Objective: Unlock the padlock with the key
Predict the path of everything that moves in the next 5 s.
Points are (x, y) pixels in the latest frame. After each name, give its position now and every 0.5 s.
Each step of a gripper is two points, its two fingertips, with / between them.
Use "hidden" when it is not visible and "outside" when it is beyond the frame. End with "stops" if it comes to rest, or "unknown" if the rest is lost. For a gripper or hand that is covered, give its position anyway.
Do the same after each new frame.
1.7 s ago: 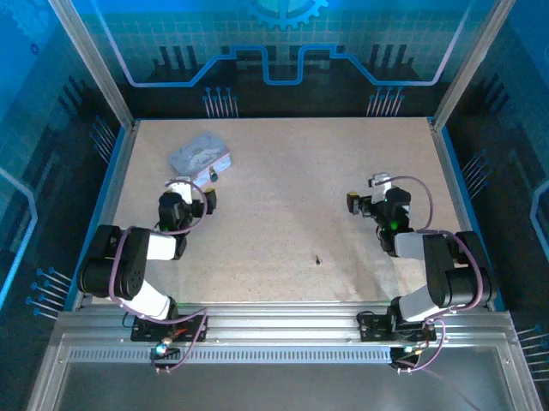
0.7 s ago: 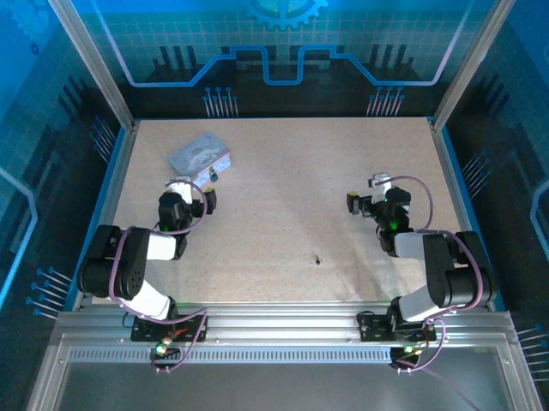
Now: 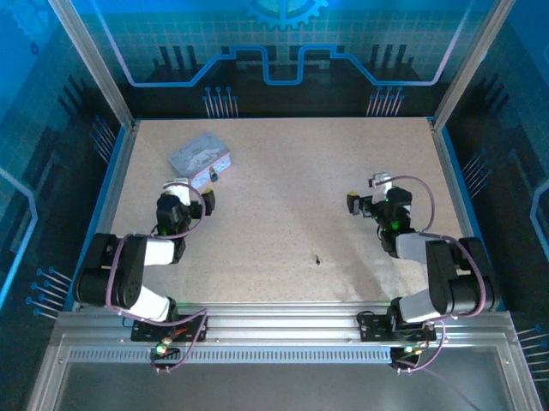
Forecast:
small metal key: (317, 259) (317, 259) (317, 259) (317, 259) hidden hidden hidden hidden hidden (301, 231) (297, 220)
robot's left gripper: (178, 191)/(207, 190) (170, 177)/(199, 171) (207, 203)/(227, 191) (238, 217)/(255, 207) (247, 220)/(265, 210) (247, 220)/(265, 210) (247, 220)/(264, 209) (246, 219)/(264, 209) (246, 218)/(263, 208) (262, 214)/(274, 207) (283, 216)/(294, 210)
robot's right gripper: (353, 193)/(381, 188) (351, 184)/(381, 180) (319, 221)/(344, 217) (319, 250)/(338, 249) (317, 258)/(330, 259) (316, 262)/(325, 262) (317, 263)/(323, 264) (317, 261)/(318, 261) (314, 255)/(314, 255) (301, 231)/(301, 231) (299, 223)/(299, 223)

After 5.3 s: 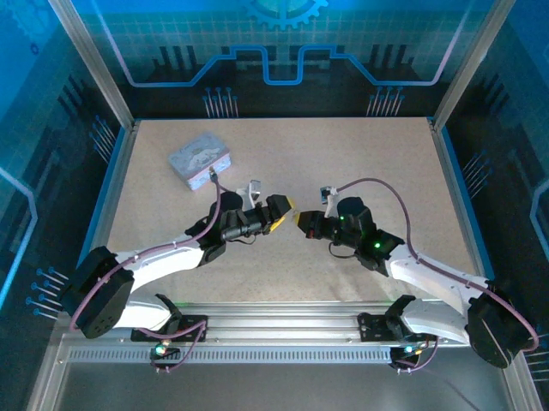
small metal key: (295, 214) (289, 214) (284, 214) (284, 214) (286, 215) (286, 215) (284, 215) (279, 212) stops
robot's left gripper: (284, 216)/(294, 205) (285, 219)/(289, 201) (288, 221)/(290, 201) (288, 216)/(289, 201) (287, 214)/(287, 205) (285, 213)/(286, 209) (283, 209)/(283, 209) (276, 201)/(276, 201) (280, 194)/(280, 194) stops
robot's right gripper: (297, 217)/(297, 217) (290, 216)/(290, 216) (282, 216)/(283, 216) (284, 219)/(284, 219) (286, 218)/(286, 218) (286, 217)/(287, 217) (288, 219)/(289, 219) (288, 222)/(295, 220) (285, 216)/(289, 214) stops

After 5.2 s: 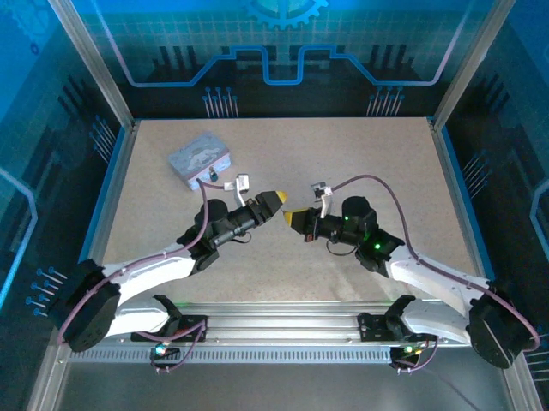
robot's left gripper: (279, 200)/(285, 195) (259, 208)/(270, 193) (263, 214)/(269, 200) (270, 214)/(274, 204) (272, 211)/(273, 209) (272, 210)/(272, 210) (271, 208)/(271, 208) (277, 198)/(277, 198) (283, 200)/(283, 200) stops
robot's right gripper: (287, 215)/(287, 215) (291, 216)/(292, 216) (287, 218)/(287, 217) (279, 214)/(279, 213) (277, 214)/(277, 214) (276, 218)/(279, 212) (280, 227)/(291, 204) (298, 219)/(311, 202) (293, 218)/(298, 206) (287, 217)/(289, 209) (283, 216)/(284, 211)

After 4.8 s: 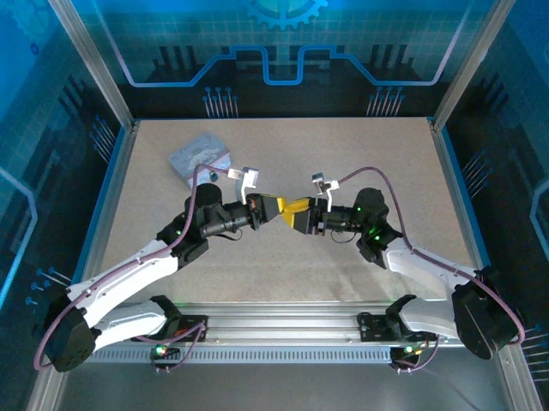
small metal key: (282, 212) (282, 212) (281, 212) (280, 212) (287, 213) (296, 219) (302, 223) (302, 223) (312, 223) (321, 222) (330, 222)
light blue tin box: (200, 160) (200, 160) (200, 160) (200, 160) (200, 160) (200, 160) (200, 160) (200, 160) (200, 167) (218, 178) (249, 191)
robot's left gripper: (285, 200)/(285, 200) (284, 199)/(284, 199) (283, 199)/(283, 199) (278, 197)/(283, 199) (236, 181)/(258, 177) (214, 156)/(242, 152) (217, 145)/(244, 144) (219, 150)/(245, 149) (219, 153)/(245, 153) (232, 177)/(260, 179) (262, 201)/(290, 207)
robot's right gripper: (284, 215)/(285, 209) (281, 216)/(282, 212) (281, 211)/(282, 210) (282, 213)/(282, 212) (293, 217)/(293, 217) (300, 222)/(300, 222) (305, 225)/(305, 225) (305, 226)/(305, 225) (314, 226)/(314, 226) (326, 225)/(326, 225) (335, 224)/(335, 224)

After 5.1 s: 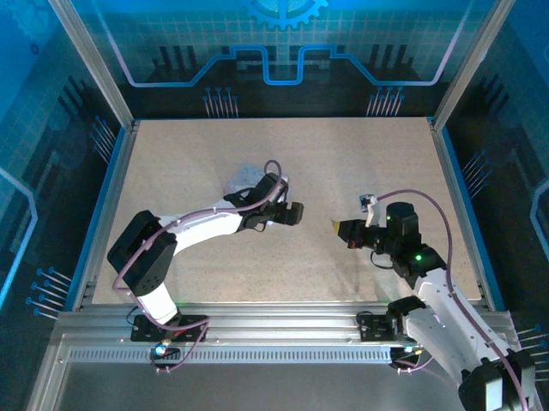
small metal key: (332, 222) (335, 223) (334, 223) (323, 226) (299, 222) (287, 215) (283, 211) stops
light blue tin box: (255, 193) (274, 203) stops
robot's left gripper: (268, 205)/(296, 212) (286, 215)/(314, 223) (278, 206)/(305, 210) (246, 211)/(271, 212) (245, 226)/(267, 228) (250, 224)/(271, 226) (253, 223)/(274, 227) (255, 226)/(274, 231) (260, 226)/(273, 229) (265, 228)/(274, 231) (266, 229)/(274, 230)
robot's right gripper: (336, 225)/(336, 225) (339, 228)/(339, 228) (339, 228)/(339, 228) (329, 229)/(329, 229) (299, 226)/(299, 226) (285, 210)/(285, 210) stops

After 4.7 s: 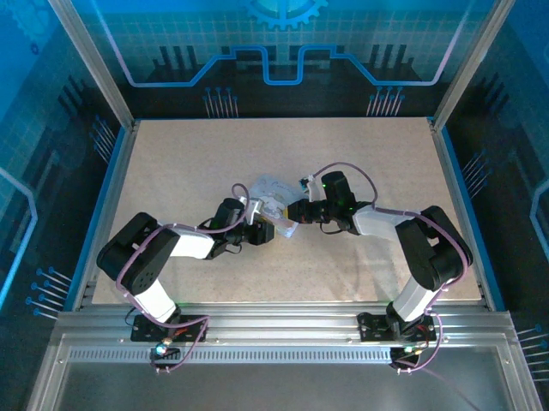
small metal key: (283, 211) (283, 211) (284, 205) (287, 201) (293, 221) (297, 236) (292, 237) (287, 237) (284, 235) stops
robot's right gripper: (285, 213)/(285, 213) (285, 213)/(285, 213) (285, 212)/(285, 212) (289, 201)/(289, 201) (299, 220)/(299, 220) (301, 239)/(301, 239) (295, 242)/(295, 242) (290, 241)/(290, 241) (286, 237)/(286, 236) stops

